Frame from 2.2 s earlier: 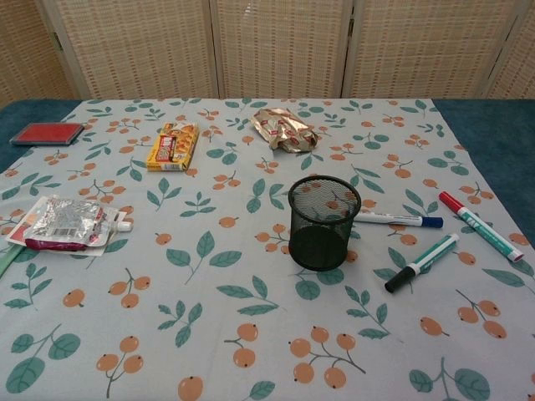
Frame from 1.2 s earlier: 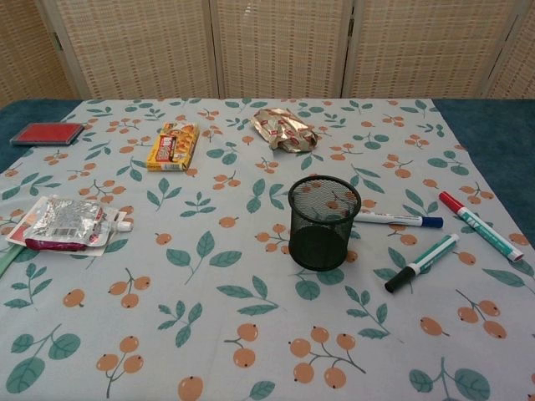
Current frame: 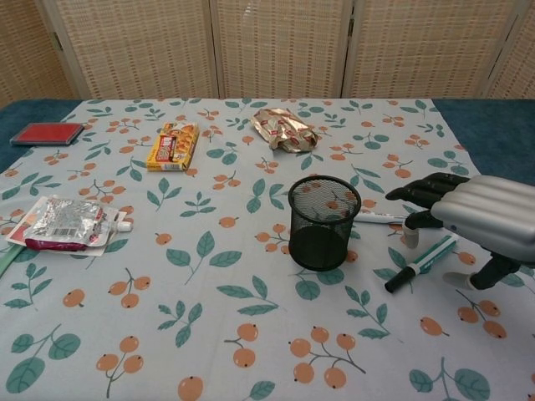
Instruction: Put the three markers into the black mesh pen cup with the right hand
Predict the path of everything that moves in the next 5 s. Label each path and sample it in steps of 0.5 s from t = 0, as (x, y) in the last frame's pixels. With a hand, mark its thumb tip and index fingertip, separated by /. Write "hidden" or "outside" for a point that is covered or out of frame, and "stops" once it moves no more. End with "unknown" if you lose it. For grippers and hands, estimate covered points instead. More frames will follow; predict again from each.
black-capped marker: (422, 263) (422, 263) (422, 263) (430, 241) (408, 174) (328, 160) (311, 203) (319, 221) stops
right robot hand: (447, 278)/(412, 244) (434, 279)/(406, 253) (424, 279)/(400, 262) (427, 255)/(417, 236) (401, 184)/(402, 157) (320, 165)/(326, 144) (306, 201)/(301, 163) (382, 168)/(367, 76) (450, 181)/(423, 125) (430, 198)/(410, 165) (392, 212)/(383, 191)

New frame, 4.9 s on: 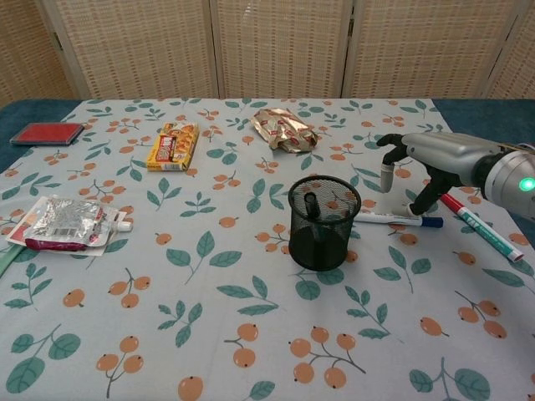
blue-capped marker: (395, 220) (395, 220) (394, 218) (394, 214) (380, 167) (344, 119) (324, 172) (326, 199) stops
right robot hand: (395, 211)/(385, 190) (375, 219)/(370, 201) (373, 220)/(368, 207) (373, 217)/(369, 203) (356, 167)/(362, 149) (323, 114)/(334, 92) (313, 162)/(315, 127) (342, 178)/(327, 107) (419, 180)/(377, 95) (501, 213)/(440, 140) (533, 233)/(502, 163)

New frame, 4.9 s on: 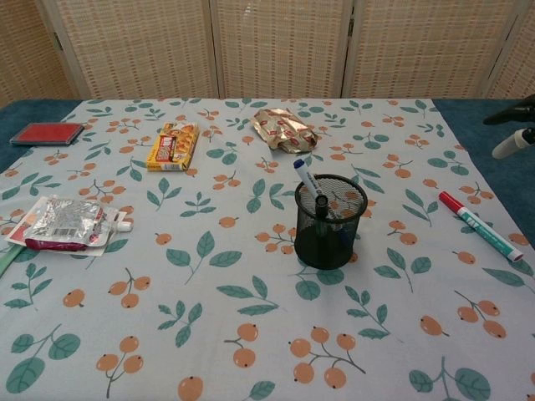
red-capped marker: (481, 226) (481, 226) (481, 226) (481, 226) (480, 227) (479, 227) (473, 225) (473, 225) (489, 221) (470, 193) (405, 130)
right robot hand: (533, 227)/(496, 154) (533, 251)/(521, 190) (533, 251)/(496, 218) (528, 247)/(484, 223) (525, 251)/(483, 227) (516, 257)/(474, 233) (507, 251)/(473, 229) (502, 251)/(467, 233) (499, 249)/(477, 231) (483, 207)/(477, 188) (417, 139)/(421, 114)

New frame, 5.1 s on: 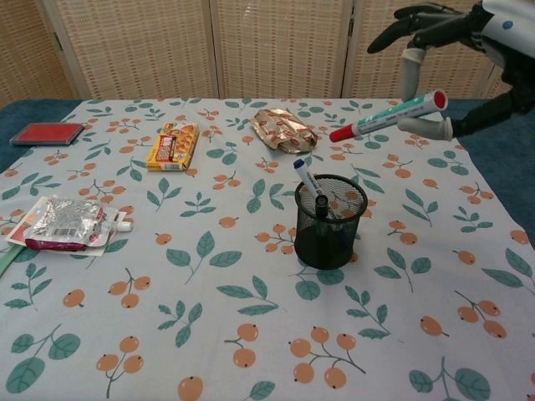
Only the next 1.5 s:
red-capped marker: (390, 116) (407, 120) (381, 165) (337, 207)
right robot hand: (401, 124)/(407, 99) (414, 121)/(420, 99) (386, 160)/(391, 140) (381, 153)/(359, 60)

